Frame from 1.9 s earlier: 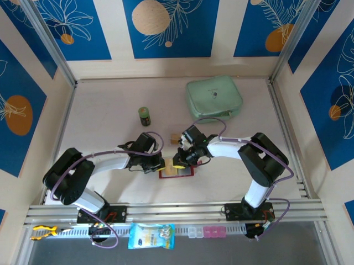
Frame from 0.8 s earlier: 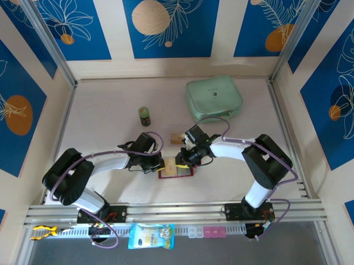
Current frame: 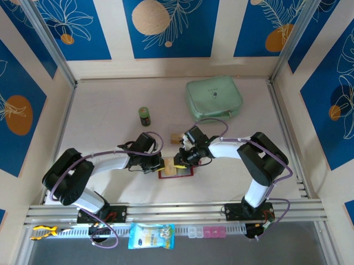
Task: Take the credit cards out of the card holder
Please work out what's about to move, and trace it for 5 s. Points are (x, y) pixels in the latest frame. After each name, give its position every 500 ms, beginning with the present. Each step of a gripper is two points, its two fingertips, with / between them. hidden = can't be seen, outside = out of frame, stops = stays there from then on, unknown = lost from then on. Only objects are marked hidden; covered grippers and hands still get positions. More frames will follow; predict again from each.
gold credit card: (170, 167) (170, 167) (171, 166) (177, 165) (176, 164) (173, 164) (179, 165) (179, 164) (178, 163) (179, 162) (180, 158)
robot's right gripper: (175, 165)/(177, 166) (176, 166)/(177, 166) (178, 164)/(178, 165) (183, 162)/(183, 162) (180, 161)/(180, 161) (178, 162)/(178, 162) (182, 162)/(182, 162) (182, 161)/(182, 161) (179, 160)/(181, 160) (180, 161)/(181, 161) (183, 156)/(183, 156)

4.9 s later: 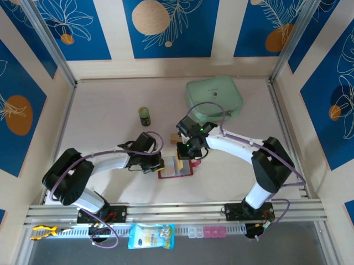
gold credit card: (180, 161) (181, 143) (182, 136) stops
robot's left gripper: (163, 168)/(163, 168) (162, 168)/(162, 168) (161, 163)/(163, 163) (152, 165)/(154, 164) (150, 165)/(152, 163) (150, 165)/(154, 163) (157, 163)/(159, 162) (159, 164)/(161, 163) (160, 163)/(162, 162) (160, 162)/(162, 161) (158, 165)/(158, 165)
robot's right gripper: (182, 158)/(182, 158) (186, 141)/(186, 141) (184, 127)/(184, 127) (181, 129)/(181, 129) (184, 134)/(184, 133) (185, 132)/(185, 129) (178, 138)/(179, 137) (181, 152)/(182, 151) (178, 156)/(180, 156) (172, 161)/(174, 162) (169, 162)/(172, 163)

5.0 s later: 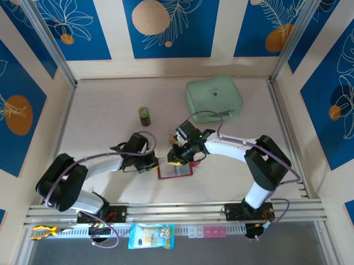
robot's left gripper: (158, 166)/(158, 166) (159, 166)/(159, 166) (159, 165)/(159, 165) (160, 165)/(160, 165) (160, 165)/(160, 165) (159, 165)/(159, 165) (161, 161)/(164, 160) (165, 165)/(168, 163) (166, 166)/(168, 165) (169, 163)/(171, 162) (178, 161)/(181, 159)
robot's right gripper: (169, 162)/(173, 163) (169, 163)/(173, 164) (168, 166)/(173, 166) (168, 165)/(174, 166) (170, 165)/(175, 165) (173, 166)/(178, 166) (173, 166)/(177, 167) (173, 165)/(177, 167) (173, 165)/(177, 167) (176, 161)/(180, 162) (187, 153)/(191, 155)

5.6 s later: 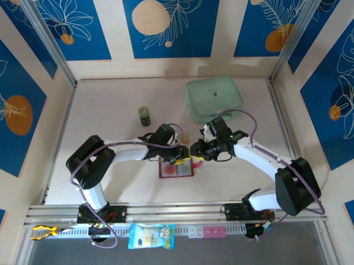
robot's left gripper: (184, 161)/(190, 158) (175, 161)/(179, 158) (164, 164)/(167, 163) (163, 168)/(163, 168) (162, 168)/(163, 168) (162, 168)/(162, 168) (162, 168)/(162, 168) (162, 168)/(162, 168) (164, 164)/(164, 164) (166, 166)/(166, 166) (166, 167)/(166, 167)
robot's right gripper: (191, 154)/(195, 156) (187, 158)/(192, 159) (176, 164)/(180, 165) (174, 165)/(177, 166) (173, 165)/(176, 165) (173, 165)/(176, 166) (174, 165)/(178, 165) (175, 165)/(179, 165) stops

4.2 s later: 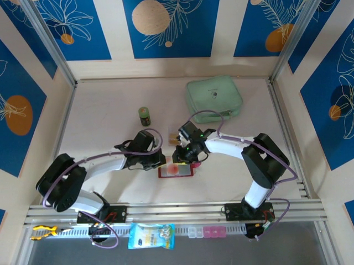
red and white credit card: (173, 166) (173, 166) (173, 166) (172, 166) (171, 167) (171, 167) (171, 166) (171, 166) (174, 165) (180, 165) (178, 166)
robot's right gripper: (175, 162)/(179, 162) (175, 161)/(179, 162) (176, 163)/(180, 164) (176, 165)/(180, 166) (176, 166)/(179, 166) (175, 165)/(178, 166) (174, 165)/(178, 166) (175, 166)/(177, 166) (179, 164)/(179, 165) (184, 163)/(184, 163) (181, 163)/(182, 163)

